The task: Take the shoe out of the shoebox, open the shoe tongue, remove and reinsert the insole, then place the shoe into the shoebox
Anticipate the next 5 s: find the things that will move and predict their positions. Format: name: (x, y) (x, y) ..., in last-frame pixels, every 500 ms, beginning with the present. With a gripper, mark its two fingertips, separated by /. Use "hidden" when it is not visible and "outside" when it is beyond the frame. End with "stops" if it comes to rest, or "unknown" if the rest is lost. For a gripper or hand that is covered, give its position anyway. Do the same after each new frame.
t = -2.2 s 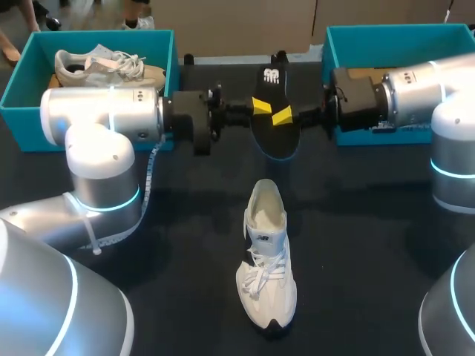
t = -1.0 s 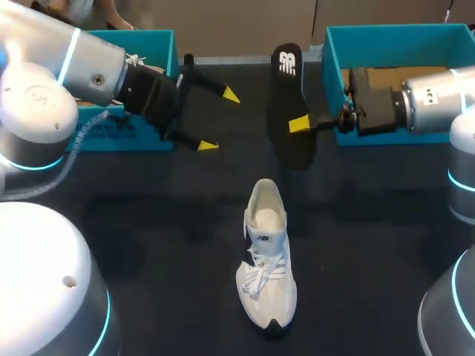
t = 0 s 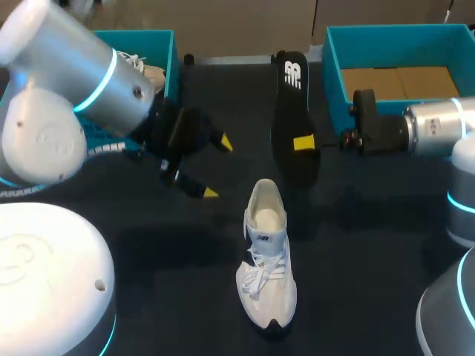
black insole: (295, 123) (291, 133) (286, 143) (280, 147) (276, 149) (274, 150) (273, 151) (272, 152) (272, 153) (273, 157) (273, 165)
robot's left gripper: (227, 152)/(215, 192) (223, 170)/(214, 211) (225, 186)/(219, 224) (228, 187)/(225, 221) (234, 196)/(229, 230) (240, 197)/(233, 231) (240, 197)/(233, 231) (240, 197)/(233, 231) (238, 191)/(235, 224) stops
robot's right gripper: (294, 145)/(294, 145) (291, 149)/(291, 149) (283, 166)/(283, 166) (281, 168)/(281, 167) (271, 172)/(270, 172) (271, 174)/(271, 174) (267, 172)/(267, 172) (267, 176)/(267, 176) (267, 176)/(267, 175) (267, 179)/(267, 179) (268, 188)/(268, 188)

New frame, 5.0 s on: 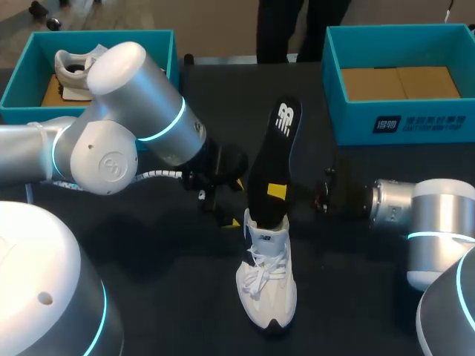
black insole: (273, 165) (273, 177) (272, 185) (270, 188) (268, 190) (266, 191) (267, 191) (267, 191) (268, 191) (267, 193) (268, 203)
robot's right gripper: (268, 188)/(268, 188) (268, 200)/(268, 200) (266, 211)/(267, 210) (265, 223)/(265, 223) (263, 222)/(263, 220) (263, 218)/(263, 214) (263, 211)/(263, 206) (265, 204)/(266, 200) (262, 198)/(263, 194) (262, 196)/(262, 196) (268, 214)/(267, 213)

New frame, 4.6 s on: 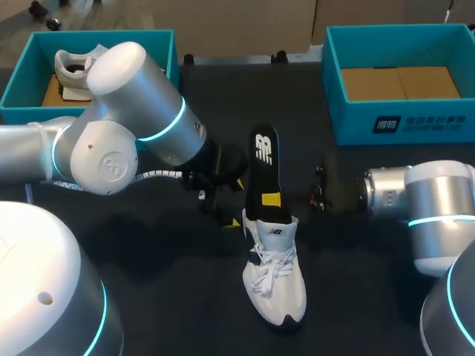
black insole: (267, 194) (268, 206) (267, 208) (267, 207) (267, 207) (267, 211) (272, 221) (271, 234) (270, 237) stops
robot's right gripper: (262, 199)/(262, 199) (266, 216)/(266, 215) (261, 218)/(260, 216) (259, 215)/(257, 210) (254, 207)/(253, 201) (249, 195)/(248, 192) (257, 201)/(257, 201) (255, 217)/(255, 217) (251, 215)/(251, 213) (255, 204)/(255, 202) (260, 204)/(260, 204)

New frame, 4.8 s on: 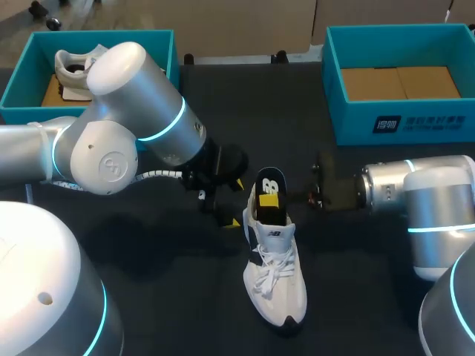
black insole: (273, 238) (273, 243) (273, 247) (272, 251) (274, 259) stops
robot's left gripper: (238, 192)/(236, 224) (238, 192)/(236, 224) (238, 192)/(236, 224) (238, 192)/(236, 224) (238, 192)/(236, 224) (238, 192)/(236, 224) (238, 192)/(236, 224) (238, 192)/(236, 224) (239, 192)/(236, 225) (229, 189)/(225, 221) (203, 173)/(198, 205)
robot's right gripper: (260, 201)/(260, 201) (256, 219)/(256, 219) (250, 222)/(251, 220) (250, 210)/(251, 208) (257, 219)/(257, 219) (251, 221)/(253, 219) (252, 210)/(254, 207) (257, 218)/(257, 218) (252, 215)/(255, 210) (254, 203)/(258, 198) (269, 181)/(274, 177)

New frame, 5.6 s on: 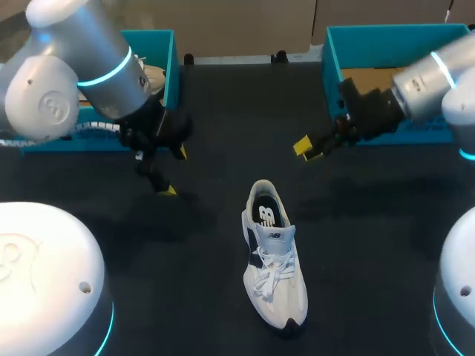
robot's left gripper: (182, 162)/(174, 193) (169, 148)/(158, 178) (162, 136)/(148, 165) (153, 128)/(131, 155) (138, 108)/(106, 129) stops
robot's right gripper: (296, 153)/(303, 157) (305, 147)/(309, 149) (310, 145)/(310, 145) (294, 148)/(294, 148) (273, 166)/(273, 166) (276, 182)/(276, 182) (266, 188)/(266, 188) (272, 211)/(272, 211) (276, 222)/(276, 222) (276, 226)/(276, 226) (278, 227)/(278, 227)

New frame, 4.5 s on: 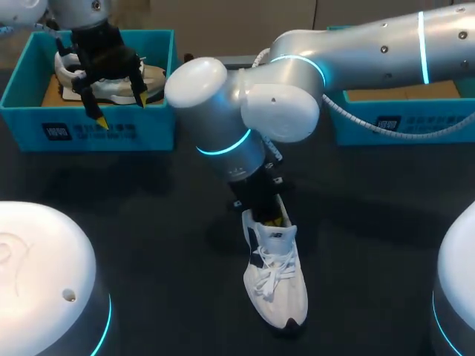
robot's right gripper: (276, 226)/(276, 226) (278, 227)/(278, 227) (272, 231)/(272, 231) (275, 230)/(275, 230) (270, 232)/(270, 232) (270, 225)/(270, 225) (271, 231)/(280, 228) (252, 241)/(288, 231) (246, 244)/(288, 233) (249, 249)/(292, 240) (250, 259)/(295, 254)

